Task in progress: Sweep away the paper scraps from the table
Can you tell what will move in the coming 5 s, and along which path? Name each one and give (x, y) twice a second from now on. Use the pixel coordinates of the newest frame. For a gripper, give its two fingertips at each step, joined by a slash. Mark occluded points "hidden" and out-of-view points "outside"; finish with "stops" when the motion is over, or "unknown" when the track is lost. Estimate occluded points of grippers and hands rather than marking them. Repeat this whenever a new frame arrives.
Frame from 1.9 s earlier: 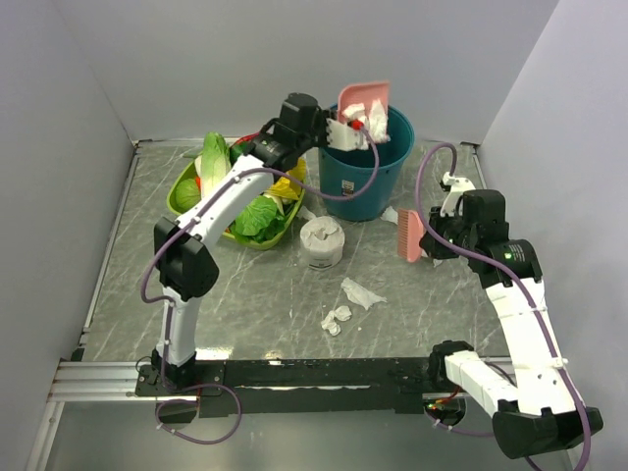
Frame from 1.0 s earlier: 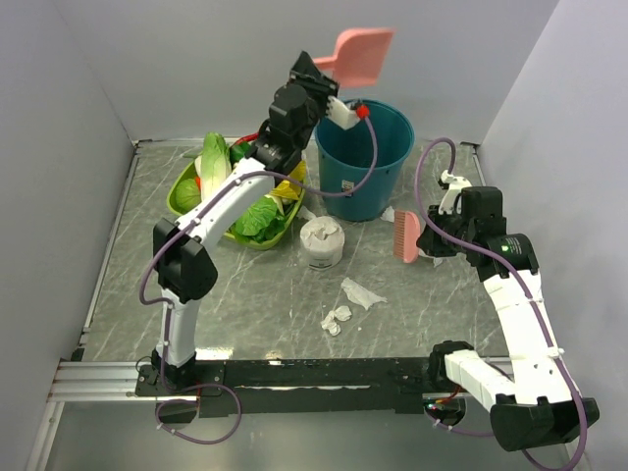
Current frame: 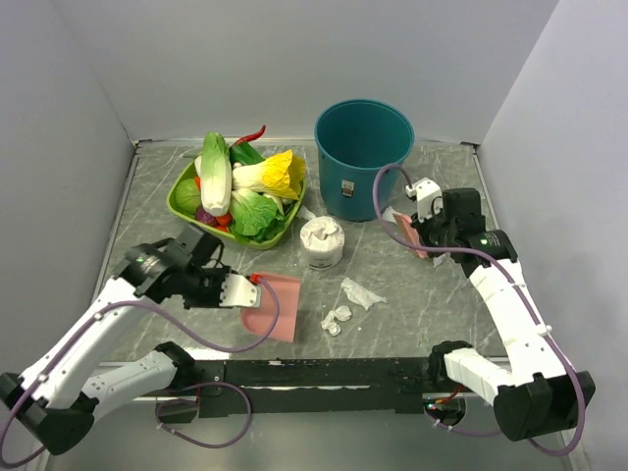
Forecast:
pink dustpan: (266, 306) (274, 320) (292, 316) (316, 310) (317, 308) (315, 306) (317, 308) (320, 307) (323, 307) (324, 301) (325, 299)
pink hand brush: (415, 235) (389, 257) (372, 276) (351, 289) (371, 271) (420, 236) (437, 226) (390, 263) (391, 259) (366, 282) (372, 275)
long paper scrap: (362, 293) (362, 293) (356, 296) (333, 316) (339, 316) (339, 315) (340, 314) (342, 315) (345, 314) (338, 304) (344, 300)
twisted paper scrap: (336, 319) (336, 319) (333, 319) (314, 319) (313, 318) (312, 317) (312, 320) (315, 319) (317, 318) (319, 312) (320, 310)
large paper scrap: (428, 249) hidden hidden hidden hidden (428, 249) (424, 251) (361, 280) (353, 283) (334, 289) (334, 289)
robot's left gripper: (217, 292)/(215, 301) (228, 308)/(227, 316) (245, 308)/(245, 317) (271, 303)/(271, 312) (272, 306)/(273, 314) (271, 304)/(272, 313) (265, 309)/(265, 324) (270, 312)/(270, 320) (274, 311)/(274, 319) (274, 310)/(275, 318) (280, 305)/(281, 313)
robot's right gripper: (422, 241)/(423, 240) (396, 260)/(398, 259) (379, 278)/(380, 277) (359, 289)/(360, 289) (380, 275)/(381, 274) (428, 242)/(429, 241) (446, 230)/(447, 229) (393, 267)/(394, 265) (399, 262)/(400, 261) (377, 282)/(378, 281) (376, 276)/(377, 274)

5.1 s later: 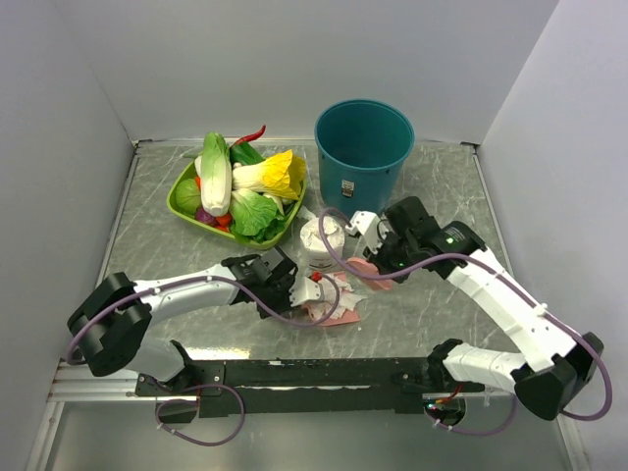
pink dustpan: (326, 299) (330, 300) (348, 275) (362, 222) (361, 167) (348, 109) (337, 96) (331, 89) (320, 90) (284, 287) (274, 319)
pink hand brush: (374, 272) (417, 252) (435, 261) (453, 252) (449, 255) (444, 262) (442, 262) (441, 259) (437, 250) (406, 227) (362, 195)
long paper scrap: (345, 299) (350, 303) (372, 282) (391, 229) (387, 172) (371, 111) (360, 115) hidden hidden hidden hidden
twisted paper scrap: (321, 310) (327, 311) (343, 288) (358, 237) (358, 183) (351, 123) (337, 118) hidden hidden hidden hidden
large paper scrap: (335, 288) (336, 291) (353, 268) (367, 215) (362, 161) (349, 103) (343, 108) hidden hidden hidden hidden
robot's left gripper: (278, 306)/(279, 314) (281, 300)/(280, 308) (295, 273)/(294, 282) (307, 228)/(307, 237) (307, 188)/(309, 197) (299, 136)/(304, 144) (291, 106)/(291, 115) (287, 87)/(287, 94) (265, 105)/(269, 115) (231, 289)/(230, 299) (230, 314)/(230, 324)
robot's right gripper: (382, 274)/(382, 272) (420, 257)/(421, 256) (436, 264)/(437, 264) (456, 255)/(458, 256) (453, 261)/(455, 262) (449, 265)/(450, 265) (449, 265)/(450, 266) (446, 266)/(447, 267) (448, 254)/(449, 255) (419, 231)/(420, 231) (377, 201)/(377, 199)

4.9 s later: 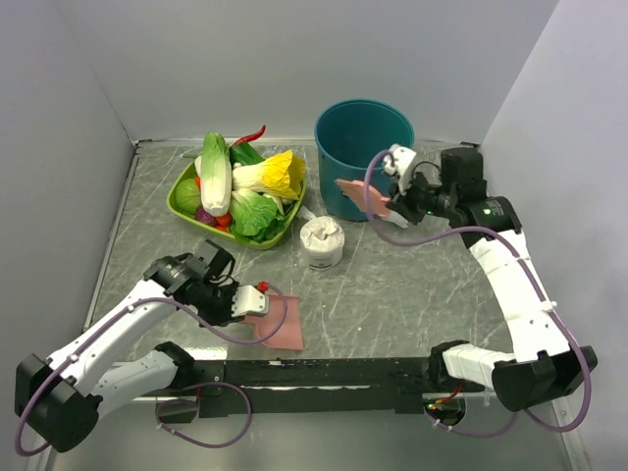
pink hand brush: (370, 199) (344, 185) (331, 194) (325, 204) (318, 211) (311, 214) (308, 211) (313, 220) (314, 211) (309, 211) (318, 217)
robot's left gripper: (227, 316)/(227, 325) (228, 302)/(230, 328) (222, 293)/(226, 318) (211, 284)/(219, 307) (205, 280)/(215, 302) (204, 280)/(214, 302) stops
robot's right gripper: (387, 203)/(388, 202) (358, 187)/(359, 186) (346, 193)/(346, 191) (343, 205)/(343, 204) (339, 210)/(339, 209) (328, 208)/(328, 207) (324, 201)/(323, 200) (331, 211)/(330, 209) (338, 205)/(337, 203) (328, 202)/(328, 201) (337, 209)/(337, 208)

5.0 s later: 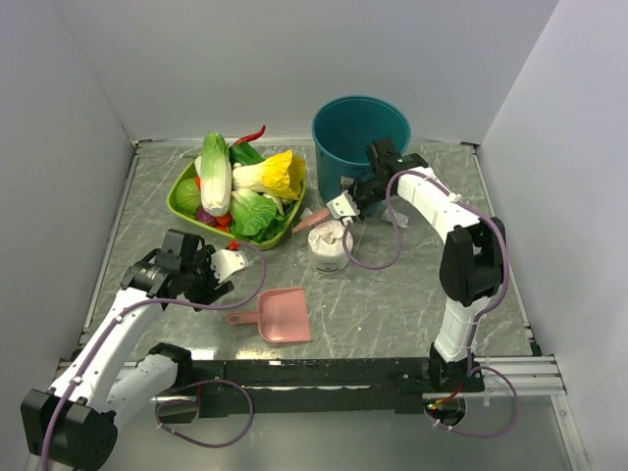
pink hand brush: (318, 217) (315, 214) (310, 214) (312, 230) (310, 218) (303, 234) (299, 240) (304, 226) (305, 228) (297, 254) (301, 258)
white paper roll: (330, 246) (330, 246) (330, 247) (331, 250) (331, 252) (331, 252) (331, 252) (331, 252) (331, 252) (329, 260) (329, 261)
small crumpled paper scrap: (309, 215) hidden hidden (311, 219) hidden (300, 224) (300, 224) (300, 224) (297, 231) (288, 274) (286, 282)
robot's left gripper: (204, 275)/(214, 297) (203, 275)/(214, 297) (202, 275)/(213, 297) (202, 274)/(213, 296) (201, 276)/(213, 298) (201, 276)/(212, 297) (199, 277)/(211, 299) (200, 278)/(211, 300) (197, 276)/(214, 305) (190, 265)/(214, 290) (195, 254)/(221, 277)
robot's right gripper: (337, 208)/(336, 207) (334, 206)/(333, 204) (327, 205)/(326, 204) (327, 226)/(326, 224) (325, 212)/(324, 211) (320, 223)/(319, 222) (313, 236)/(312, 235) (325, 212)/(324, 211) (327, 211)/(326, 210) (312, 248)/(310, 247) (311, 235)/(310, 234)

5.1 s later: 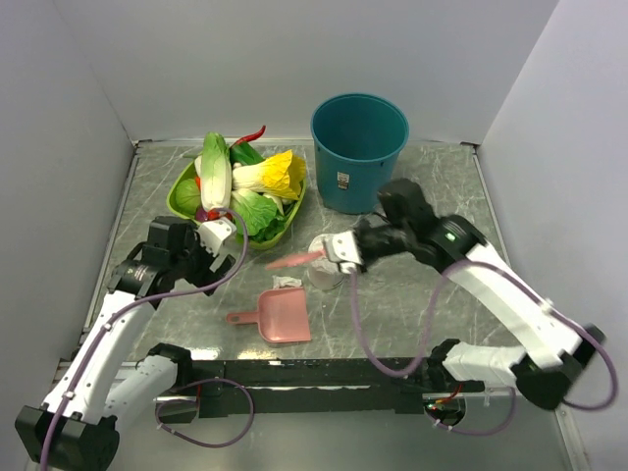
pink hand brush: (303, 258) (346, 298) (336, 269) (310, 255) (283, 267) (328, 270) (393, 238) (418, 203) (387, 229) (371, 257) (370, 260)
white paper roll: (329, 261) (329, 261) (327, 250) (325, 229) stops
small folded paper scrap: hidden (394, 217) hidden hidden (394, 217) (394, 217) (394, 217) (394, 218) (380, 235) (344, 270) (342, 269)
small crumpled paper scrap: (286, 283) (286, 283) (286, 283) (287, 283) (292, 283) (322, 286) (353, 285) stops
robot's left gripper: (198, 252)/(223, 276) (204, 254)/(226, 279) (207, 259)/(229, 281) (196, 260)/(222, 278) (174, 237)/(207, 252) (201, 244)/(227, 266) (216, 262)/(230, 292) (217, 291)/(220, 324) (236, 300)/(234, 331) (241, 298)/(240, 327) (247, 307)/(246, 323)
robot's right gripper: (329, 253)/(328, 251) (363, 297)/(363, 295) (356, 250)/(356, 249) (326, 258)/(325, 256) (293, 263)/(293, 262) (341, 270)/(341, 269) (410, 244)/(411, 243) (431, 206)/(432, 205) (401, 238)/(401, 237) (391, 257)/(391, 256) (392, 251)/(393, 250)

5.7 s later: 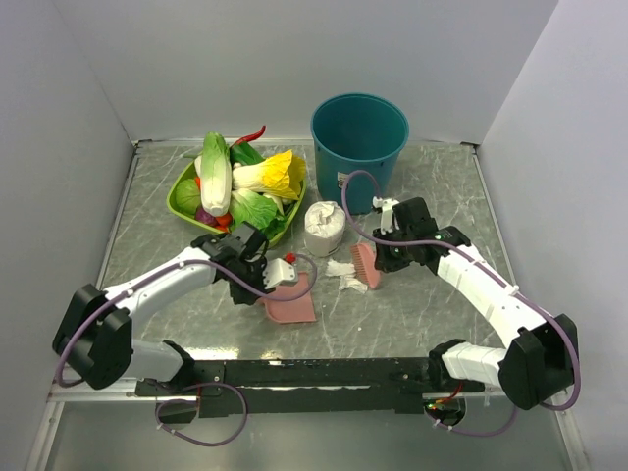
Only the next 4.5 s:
pink dustpan: (285, 297) (303, 294) (311, 293) (323, 283) (348, 237) (358, 149) (350, 86) (346, 76) (304, 87) (232, 101)
pink hand brush: (370, 264) (350, 273) (361, 261) (403, 249) (432, 252) (433, 255) (427, 256) (424, 258) (427, 246) (435, 222)
small folded paper scrap: (341, 268) (320, 280) (315, 285) (327, 273) (349, 232) (360, 148) (349, 89) (342, 120) hidden hidden
small crumpled paper scrap: (353, 285) (335, 301) (333, 311) (345, 302) (365, 257) (367, 169) (352, 105) hidden hidden hidden
robot's left gripper: (253, 297)/(253, 303) (274, 293)/(274, 299) (278, 293)/(279, 299) (287, 286)/(286, 292) (316, 236)/(317, 242) (320, 160)/(323, 166) (311, 87)/(313, 93) (315, 66)/(312, 71) (307, 55)/(305, 60) (190, 125)/(194, 132)
robot's right gripper: (376, 266)/(378, 266) (353, 275)/(354, 275) (370, 251)/(371, 250) (422, 245)/(424, 245) (438, 256)/(440, 256) (437, 258)/(438, 259) (431, 260)/(432, 260) (430, 264)/(431, 264) (429, 263)/(430, 263) (441, 226)/(443, 226)

